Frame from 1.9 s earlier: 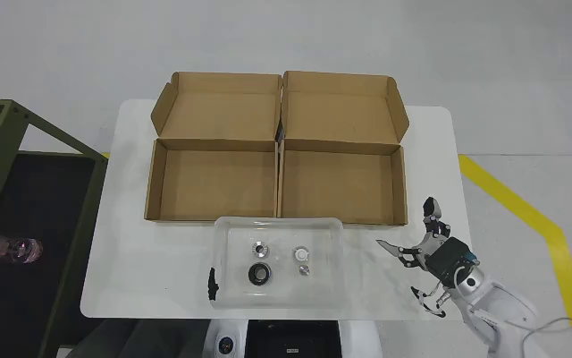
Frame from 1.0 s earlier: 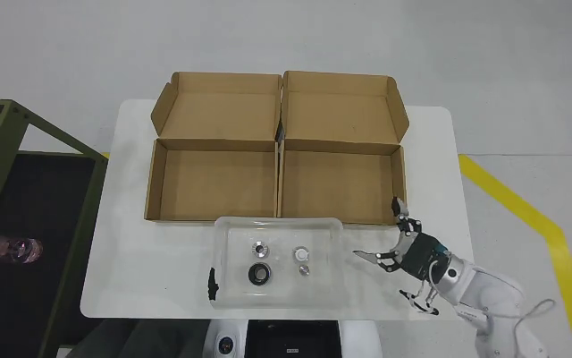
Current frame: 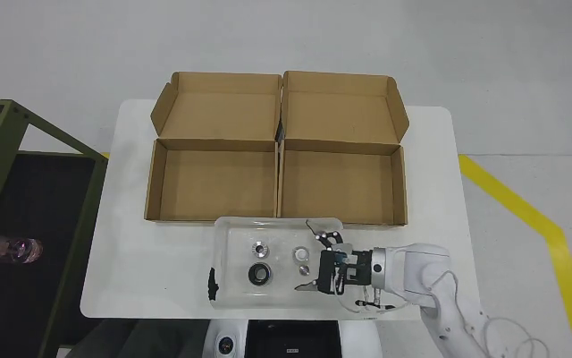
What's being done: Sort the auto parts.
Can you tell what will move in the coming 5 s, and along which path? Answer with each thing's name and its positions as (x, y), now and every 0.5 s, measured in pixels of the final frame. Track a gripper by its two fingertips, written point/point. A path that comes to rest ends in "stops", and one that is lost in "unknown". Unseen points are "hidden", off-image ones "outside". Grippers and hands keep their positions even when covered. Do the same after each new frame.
small white bottle: (301, 255) (301, 255) (301, 255) (300, 253) (293, 254) (290, 248) (296, 225) (301, 201) (307, 178) (305, 174) (304, 170)
robot's right gripper: (296, 292)/(304, 224) (292, 295)/(296, 229) (292, 282)/(296, 233) (291, 261)/(293, 243) (283, 264)/(284, 245) (281, 259)/(281, 238) (286, 238)/(288, 216) (290, 214)/(293, 192) (298, 186)/(302, 168) (296, 173)/(300, 158) (296, 170)/(301, 157)

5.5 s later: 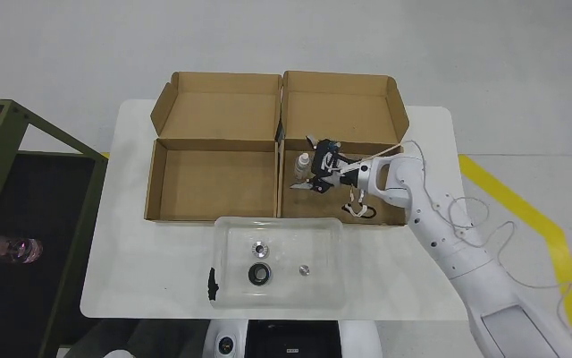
small metal fitting: (304, 270) (304, 270) (304, 270) hidden hidden (304, 270) (302, 269) (290, 262) (278, 254) (274, 234) (289, 211)
robot's right gripper: (292, 190)/(305, 141) (293, 215)/(302, 152) (296, 254)/(298, 185) (297, 286)/(290, 221) (304, 293)/(296, 232) (308, 295)/(300, 241) (305, 280)/(302, 262) (296, 275)/(294, 268) (280, 263)/(279, 254) (277, 242)/(277, 233) (292, 219)/(293, 210)

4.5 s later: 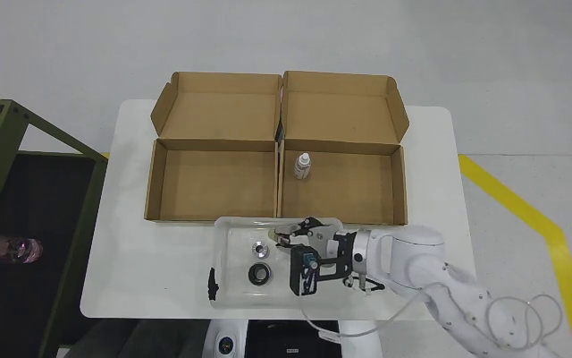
small metal fitting: (274, 234) (289, 211) (303, 197) (312, 188) (319, 182) (321, 180) hidden hidden (322, 175) stops
robot's right gripper: (277, 242)/(277, 233) (292, 219)/(293, 210) (305, 204)/(307, 196) (312, 193)/(314, 185) (317, 183)/(319, 176) (320, 182)/(322, 176) (319, 183)/(322, 174) (315, 189)/(322, 165) (311, 198)/(317, 169) (287, 229)/(290, 196) (266, 263)/(264, 217)

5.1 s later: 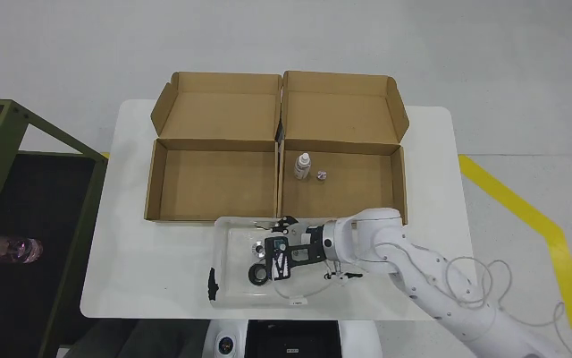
silver metal bushing: (260, 250) (260, 250) hidden hidden hidden hidden (245, 248) (243, 243) (247, 224) (250, 202) (251, 183)
robot's right gripper: (263, 263)/(260, 222) (258, 261)/(255, 230) (260, 260)/(257, 230) (259, 262)/(256, 233) (258, 264)/(255, 235) (253, 258)/(251, 243) (242, 261)/(239, 244) (238, 256)/(236, 237) (243, 234)/(243, 214) (244, 212)/(245, 194) (244, 190)/(246, 172)

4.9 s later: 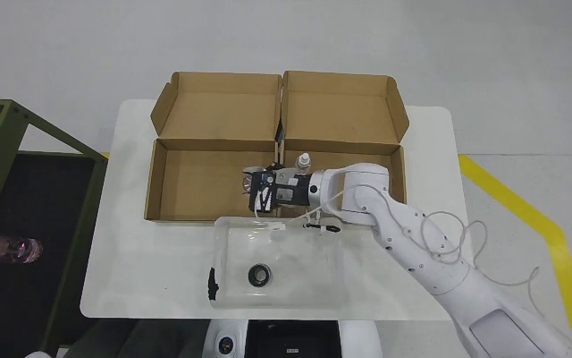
silver metal bushing: (251, 183) hidden hidden hidden hidden hidden hidden (256, 171) stops
robot's right gripper: (245, 193)/(247, 175) (246, 178)/(248, 162) (249, 174)/(252, 159) (249, 178)/(251, 164) (249, 181)/(252, 161) (236, 180)/(238, 153) (223, 209)/(223, 177) (235, 239)/(233, 205) (246, 271)/(242, 237) (252, 292)/(246, 256) (260, 296)/(253, 258)

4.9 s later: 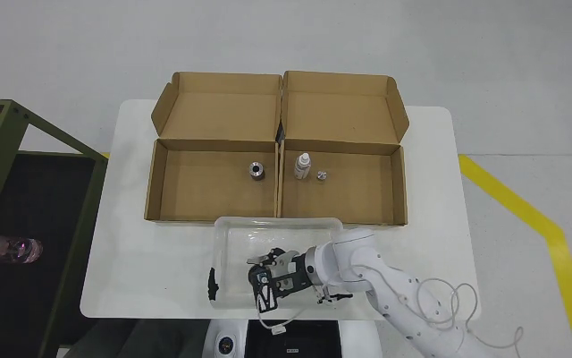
black ring bearing: (259, 274) (256, 274) (253, 272) (246, 266) (240, 259) (240, 245) (241, 229) (245, 200) (247, 186) stops
robot's right gripper: (260, 296)/(252, 258) (259, 293)/(252, 258) (253, 289)/(248, 263) (245, 284)/(240, 256) (239, 274)/(234, 245) (237, 261)/(233, 230) (238, 246)/(235, 215) (240, 214)/(240, 184) (242, 199)/(244, 173) (243, 202)/(245, 177) (244, 202)/(246, 179)

